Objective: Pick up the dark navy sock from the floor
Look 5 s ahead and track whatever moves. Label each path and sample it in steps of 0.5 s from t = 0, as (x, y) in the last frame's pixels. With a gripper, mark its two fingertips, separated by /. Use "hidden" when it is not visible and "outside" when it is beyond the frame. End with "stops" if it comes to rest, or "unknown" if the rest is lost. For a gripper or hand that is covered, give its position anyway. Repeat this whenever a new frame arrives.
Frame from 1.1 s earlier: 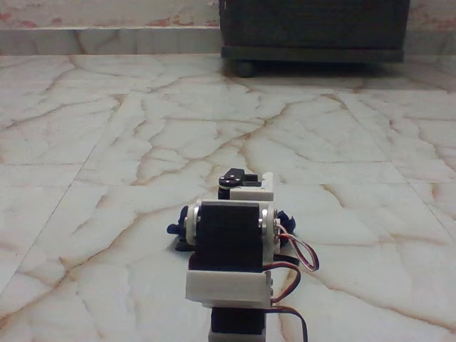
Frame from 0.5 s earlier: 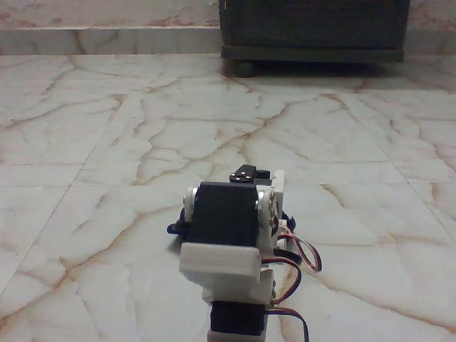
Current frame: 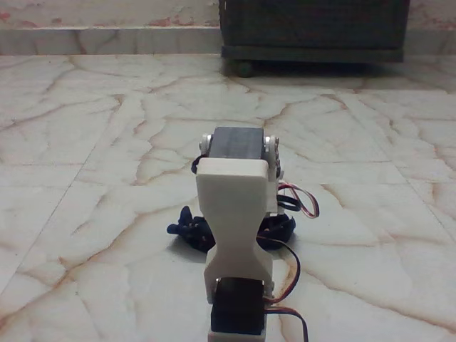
dark navy sock: (232, 232) (232, 232) (232, 232) (232, 233) (232, 234) (232, 237) (225, 239) (216, 244) (222, 236) (240, 207) (244, 203)
gripper: (269, 180)/(269, 180) (264, 208)/(264, 208) (256, 250)/(256, 245) (256, 259)/(256, 254) (261, 270)/(260, 267) (260, 274)/(260, 273) (249, 261)/(249, 260) (234, 255)/(234, 255) (232, 237)/(232, 237) (251, 172)/(251, 172) (256, 174)/(256, 174)

